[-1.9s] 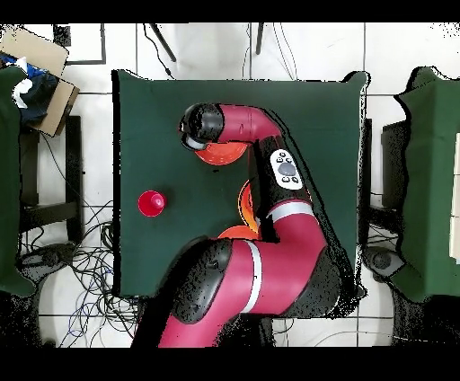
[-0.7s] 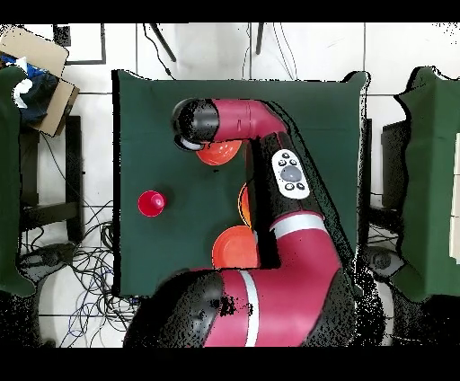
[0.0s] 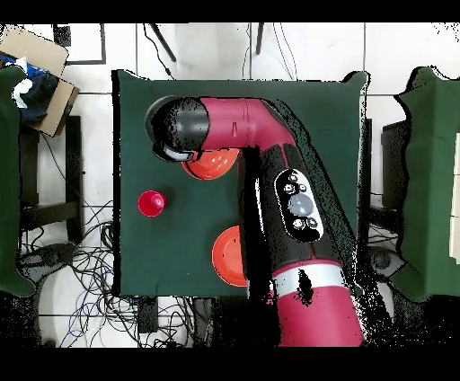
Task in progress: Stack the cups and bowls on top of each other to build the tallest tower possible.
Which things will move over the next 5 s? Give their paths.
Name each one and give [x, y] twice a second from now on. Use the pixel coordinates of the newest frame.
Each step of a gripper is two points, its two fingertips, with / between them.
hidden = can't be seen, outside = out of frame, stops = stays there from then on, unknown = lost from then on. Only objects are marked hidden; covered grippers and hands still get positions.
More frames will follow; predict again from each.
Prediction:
red bowl: [211, 150] [210, 160] [239, 168] [262, 179] [246, 170] [221, 150] [217, 143] stops
small red bowl: hidden hidden [265, 198] [265, 198] [267, 191] stops
gripper: [186, 132]/[186, 132] [182, 141]/[182, 141] [210, 143]/[210, 143] [246, 158]/[246, 158] [246, 157]/[256, 164] [237, 152]/[253, 162] [233, 149]/[249, 159] [214, 147]/[230, 155] [185, 139]/[201, 145] [182, 133]/[198, 138] [189, 131]/[203, 136]

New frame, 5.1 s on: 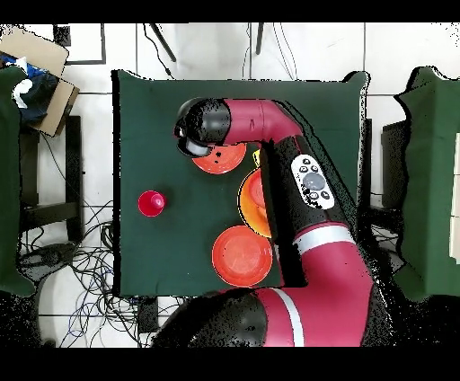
gripper: [190, 132]/[204, 137] [192, 131]/[205, 136] [193, 130]/[206, 135] [192, 130]/[205, 135] [192, 132]/[205, 137] [191, 135]/[204, 139] [187, 141]/[199, 145] stops

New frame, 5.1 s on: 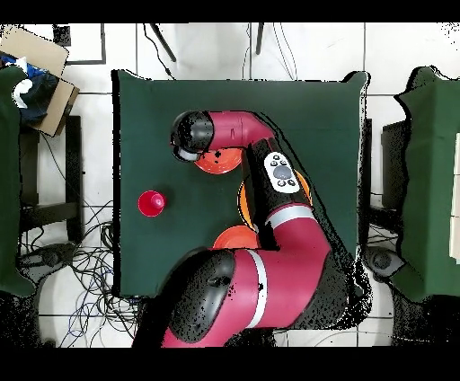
red bowl: [218, 144] [218, 145] [215, 148] [219, 151] [221, 152] [223, 152] [221, 153] [226, 157] [240, 160] [252, 172] [257, 181]
gripper: [184, 140]/[197, 144] [185, 145]/[197, 149] [186, 142]/[197, 146] [193, 136]/[199, 137] [195, 138]/[199, 139] [201, 141]/[201, 141] [196, 138]/[196, 138] [193, 139]/[193, 139] [207, 135]/[207, 135] [224, 150]/[224, 150] [229, 161]/[229, 161]

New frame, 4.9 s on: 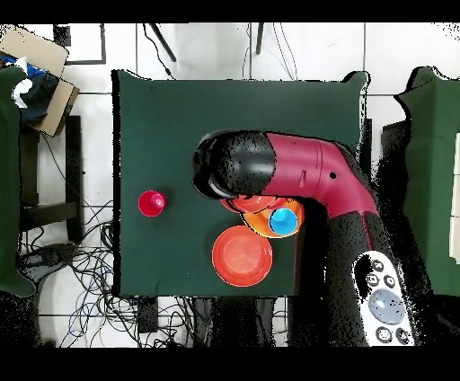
red bowl: [257, 180] [259, 186] [263, 187] [264, 189] [270, 196] [272, 199] [271, 195] [271, 189] [272, 185] [273, 183] [277, 185]
gripper: [228, 160]/[228, 160] [234, 167]/[234, 167] [238, 166]/[238, 166] [240, 171]/[240, 171] [244, 179]/[244, 179] [247, 181]/[247, 181] [245, 177]/[245, 177] [246, 168]/[246, 168] [249, 159]/[249, 159] [251, 157]/[251, 157] [255, 165]/[255, 165]

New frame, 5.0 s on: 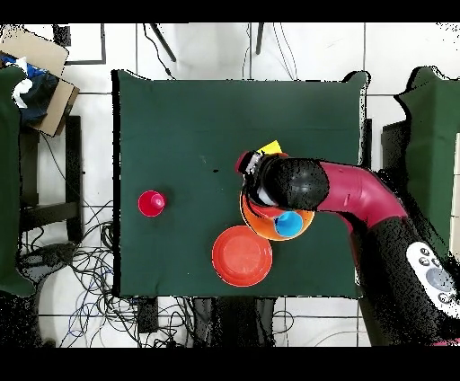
red bowl: [277, 185] [279, 190] [278, 195] [277, 197] [277, 198] [275, 194] [274, 192] stops
blue cup: [288, 224] [293, 226] [297, 228] [297, 229] [298, 229] [293, 226] [292, 226] [292, 226] hidden hidden hidden
gripper: [255, 165]/[255, 165] [257, 173]/[257, 173] [255, 181]/[255, 181] [253, 185]/[253, 185] [253, 185]/[253, 185] [243, 183]/[256, 190] [240, 181]/[253, 188] [237, 183]/[250, 190] [244, 181]/[257, 188] [249, 184]/[264, 193] [235, 181]/[251, 189]

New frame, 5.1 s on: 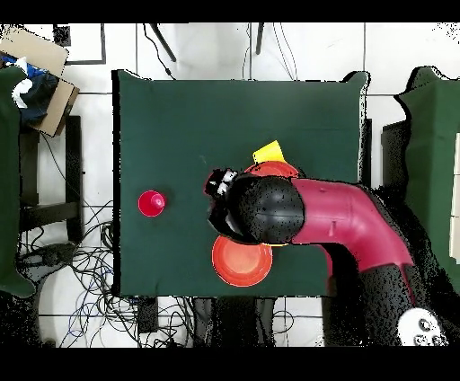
gripper: [228, 179]/[245, 187] [186, 169]/[204, 175] [175, 174]/[193, 179] [187, 180]/[203, 186] [201, 182]/[216, 188] [205, 184]/[221, 190] [212, 187]/[226, 193] [212, 198]/[226, 204] [208, 210]/[223, 216] [209, 217]/[224, 222] [214, 216]/[227, 221]

